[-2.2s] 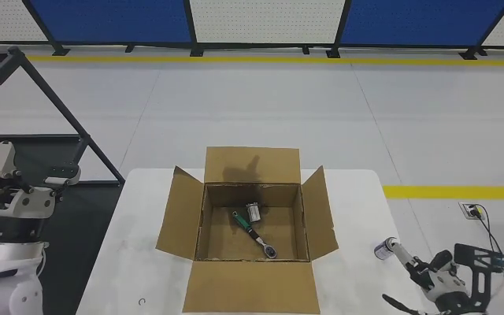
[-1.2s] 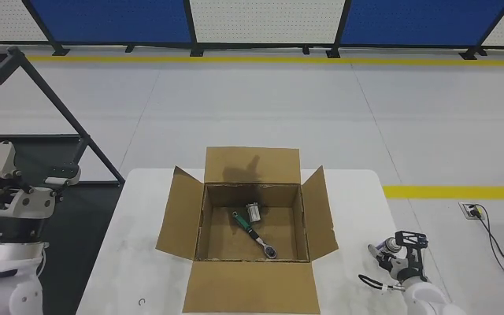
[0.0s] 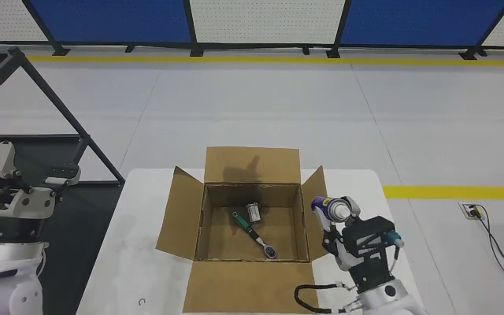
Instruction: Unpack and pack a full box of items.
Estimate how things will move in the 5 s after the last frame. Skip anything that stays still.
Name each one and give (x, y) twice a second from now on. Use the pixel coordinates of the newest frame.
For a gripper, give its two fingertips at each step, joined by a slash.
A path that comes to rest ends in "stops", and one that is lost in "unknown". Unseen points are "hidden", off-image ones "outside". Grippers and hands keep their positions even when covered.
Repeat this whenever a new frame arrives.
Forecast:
small spray can: (331, 208) (295, 210) (285, 209) (273, 211) (273, 215) (272, 219) stops
robot's left gripper: (72, 165)/(3, 144) (72, 165)/(3, 144) (72, 165)/(3, 144) (72, 165)/(3, 144) (72, 165)/(3, 144) (72, 165)/(3, 144) (72, 165)/(3, 144) (72, 165)/(3, 144) (72, 165)/(3, 144) (99, 190)/(49, 160) (114, 196)/(75, 163)
robot's right gripper: (320, 205)/(337, 199) (281, 206)/(297, 202) (280, 205)/(295, 201) (258, 204)/(270, 201) (270, 209)/(282, 209) (270, 212)/(281, 212) (259, 212)/(294, 215) (250, 211)/(304, 207) (298, 204)/(351, 200) (357, 210)/(378, 215) (342, 215)/(361, 217)

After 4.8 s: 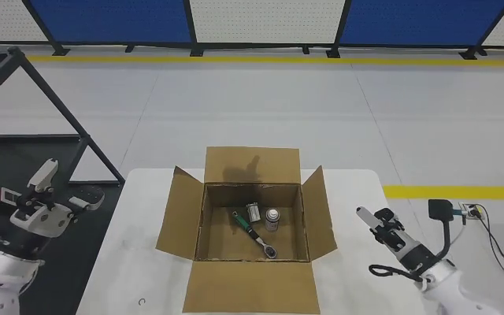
robot's left gripper: (99, 190)/(51, 160) (137, 206)/(111, 168) (169, 206)/(158, 168) (204, 212)/(202, 175) (220, 224)/(229, 191) (221, 230)/(235, 198) (221, 229)/(234, 197) (189, 191)/(181, 153) (184, 185)/(178, 148) (186, 166)/(191, 133) (187, 167)/(193, 135)
robot's right gripper: (358, 209)/(379, 214) (311, 223)/(328, 220) (271, 230)/(291, 222) (260, 224)/(278, 225) (257, 233)/(276, 235) (253, 240)/(273, 240) (262, 241)/(279, 236) (286, 258)/(295, 240) (284, 261)/(291, 239) (316, 272)/(319, 252) (319, 276)/(322, 255)

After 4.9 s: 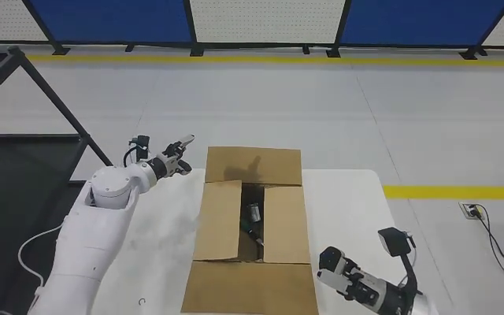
robot's left gripper: (186, 167)/(192, 135) (192, 172)/(203, 145) (204, 166)/(216, 146) (205, 159)/(214, 143) (204, 156)/(210, 145) (207, 162)/(211, 156) (208, 175)/(215, 173) (208, 192)/(217, 190) (206, 193)/(215, 190) (204, 188)/(210, 183) (182, 160)/(155, 145)
robot's right gripper: (319, 276)/(322, 255) (326, 286)/(322, 272) (330, 298)/(329, 295) (333, 287)/(336, 301) (306, 296)/outside (304, 270)/(298, 291) (300, 234)/(285, 248) (285, 215)/(277, 229) (286, 199)/(286, 214) (289, 191)/(291, 213) (291, 190)/(292, 213)

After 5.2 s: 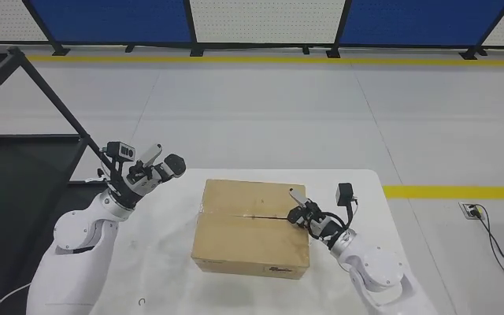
clear tape strip: (173, 235) (173, 235) (173, 235) (173, 235) (173, 234) (172, 232) (171, 224) (169, 210) (169, 197) (178, 191) (194, 187)
robot's left gripper: (183, 161)/(157, 146) (159, 166)/(130, 152) (143, 226)/(111, 212) (158, 243)/(132, 222) (174, 260)/(155, 232) (186, 245)/(167, 215) (181, 228)/(155, 202) (160, 205)/(124, 186) (153, 186)/(109, 170) (167, 175)/(127, 158) (191, 172)/(156, 154)

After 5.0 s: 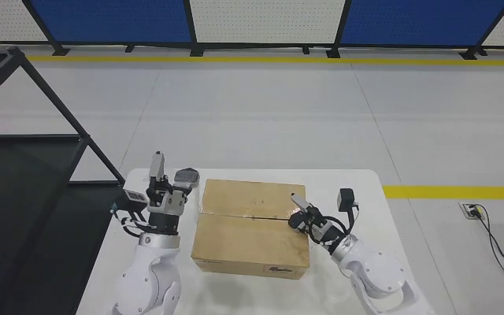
clear tape strip: (194, 187) (221, 191) (241, 195) (245, 203) stops
robot's left gripper: (191, 172)/(156, 154) (230, 179)/(211, 160) (251, 184)/(240, 164) (258, 187)/(249, 166) (194, 182)/(171, 159) (177, 202)/(158, 171) (200, 214)/(196, 180) (205, 216)/(202, 183) (200, 207)/(189, 174) (206, 209)/(201, 175) (206, 208)/(198, 175)
robot's right gripper: (293, 194)/(294, 218) (296, 194)/(294, 218) (300, 194)/(297, 218) (302, 193)/(298, 217) (298, 191)/(296, 215) (295, 190)/(295, 214) (294, 195)/(294, 218) (292, 196)/(293, 217) (290, 194)/(292, 217) (290, 194)/(293, 217) (288, 185)/(298, 205)

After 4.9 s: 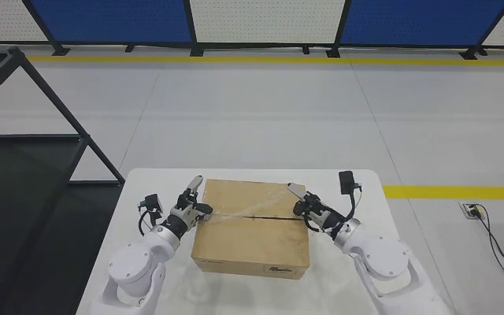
clear tape strip: (245, 206) (246, 206) (247, 206) (248, 206) (249, 207) (252, 211) (255, 214) stops
robot's left gripper: (206, 209)/(199, 175) (209, 206)/(200, 172) (211, 203)/(202, 169) (213, 205)/(205, 170) (215, 204)/(207, 170) (216, 204)/(208, 170) (217, 204)/(210, 169) (219, 204)/(213, 170) (219, 203)/(212, 168) (221, 205)/(215, 171) (222, 206)/(216, 172)
robot's right gripper: (289, 184)/(299, 205) (293, 171)/(305, 191) (297, 164)/(309, 185) (283, 155)/(300, 170) (280, 159)/(297, 175) (281, 159)/(292, 176) (287, 170)/(291, 182) (303, 180)/(302, 189) (332, 192)/(318, 210) (277, 195)/(278, 214) (254, 205)/(257, 209)

